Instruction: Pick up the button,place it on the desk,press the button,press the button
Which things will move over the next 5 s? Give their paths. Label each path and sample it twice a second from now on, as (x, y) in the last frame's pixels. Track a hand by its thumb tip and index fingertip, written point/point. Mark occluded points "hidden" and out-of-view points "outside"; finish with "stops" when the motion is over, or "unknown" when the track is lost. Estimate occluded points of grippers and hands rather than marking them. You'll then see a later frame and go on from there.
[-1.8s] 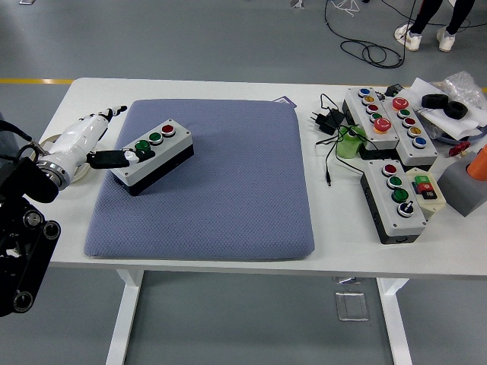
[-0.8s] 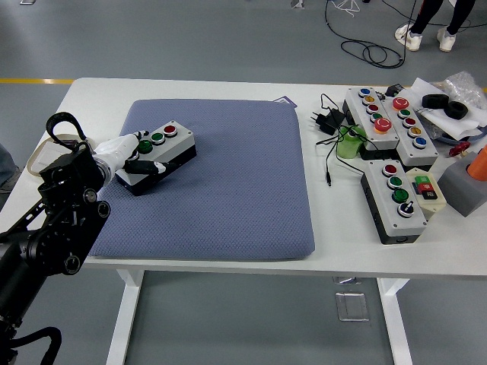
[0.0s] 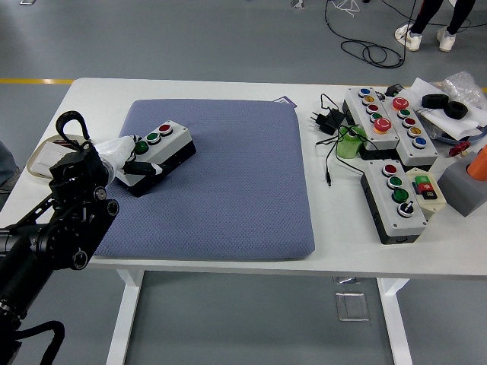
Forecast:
grey push-button control box: (154, 157) (155, 157) (161, 150) (188, 157) (207, 166) (197, 176) (192, 180) stops
white five-fingered robot hand: (167, 167)/(141, 138) (162, 170)/(139, 140) (167, 163)/(145, 131) (185, 174)/(182, 134) (197, 186)/(211, 141) (189, 195)/(203, 151) (184, 198)/(198, 155) (180, 198)/(197, 152) (187, 175)/(202, 118) (196, 151)/(207, 87) (198, 151)/(210, 105)

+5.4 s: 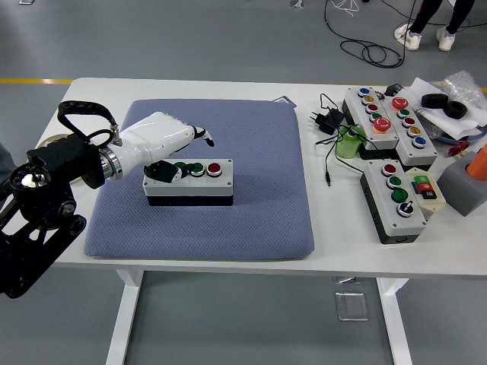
white five-fingered robot hand: (193, 167)/(212, 144) (185, 173)/(203, 160) (181, 173)/(199, 161) (183, 181)/(200, 169) (186, 177)/(203, 163) (194, 165)/(211, 153) (201, 176)/(217, 164) (199, 184)/(215, 169) (194, 169)/(211, 153) (174, 128)/(183, 102) (135, 90)/(131, 61)

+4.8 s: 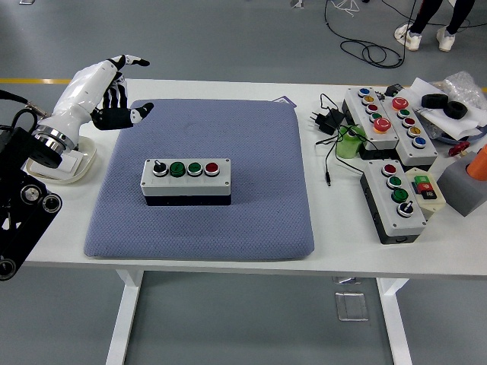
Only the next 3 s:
white five-fingered robot hand: (151, 106)/(148, 64) (110, 67)/(105, 58) (73, 64)/(83, 69) (75, 72)/(85, 78) stops

